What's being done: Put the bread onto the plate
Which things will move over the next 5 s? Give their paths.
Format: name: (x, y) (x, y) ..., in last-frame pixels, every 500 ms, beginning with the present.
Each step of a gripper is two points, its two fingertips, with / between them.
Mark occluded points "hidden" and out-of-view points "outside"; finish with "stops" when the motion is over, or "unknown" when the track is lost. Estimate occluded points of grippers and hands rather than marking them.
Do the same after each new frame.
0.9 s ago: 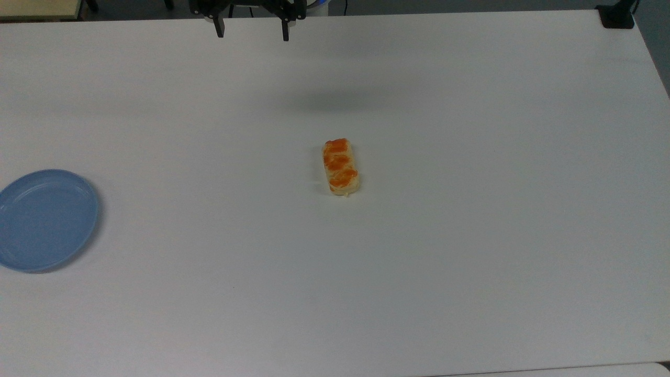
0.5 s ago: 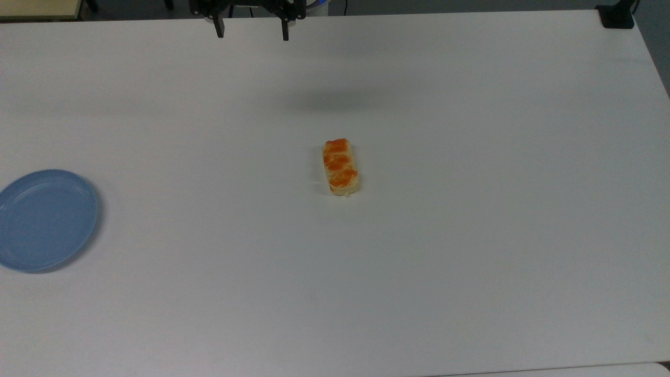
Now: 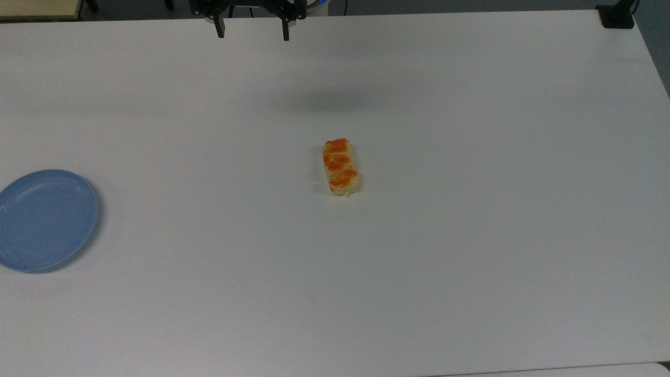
golden bread roll: (340, 168) (340, 168) (340, 168) (340, 168) (340, 168) (340, 168) (340, 168) (340, 168) (339, 170) (300, 169) (199, 168)
gripper: (225, 45)/(284, 43) (226, 46)/(284, 44) (226, 45)/(284, 43) (228, 43)/(284, 40) (243, 74)/(298, 66) (297, 120)/(345, 108) (325, 161)/(371, 154) (327, 170)/(371, 163) (328, 175)/(362, 169) (300, 179)/(320, 176) (192, 180)/(214, 178)

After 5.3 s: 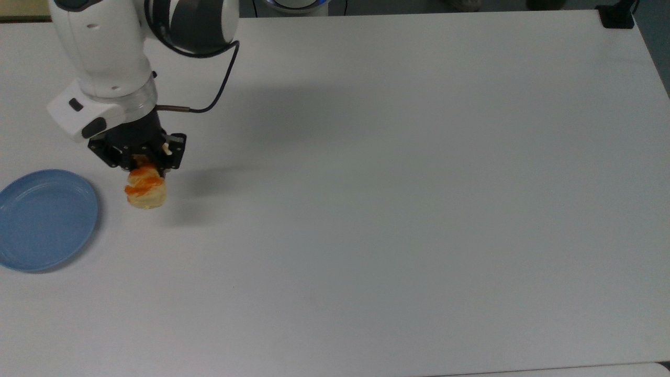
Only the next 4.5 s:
golden bread roll: (148, 177) (81, 197) (30, 192) (38, 199) (35, 212) stops
gripper: (148, 196)/(172, 195) (79, 228)/(104, 229) (25, 223)/(48, 226) (35, 230)/(60, 233) (19, 227)/(71, 234) outside/(43, 213) (52, 62)/(108, 72) outside (216, 35)/(275, 33) (216, 44)/(274, 42)

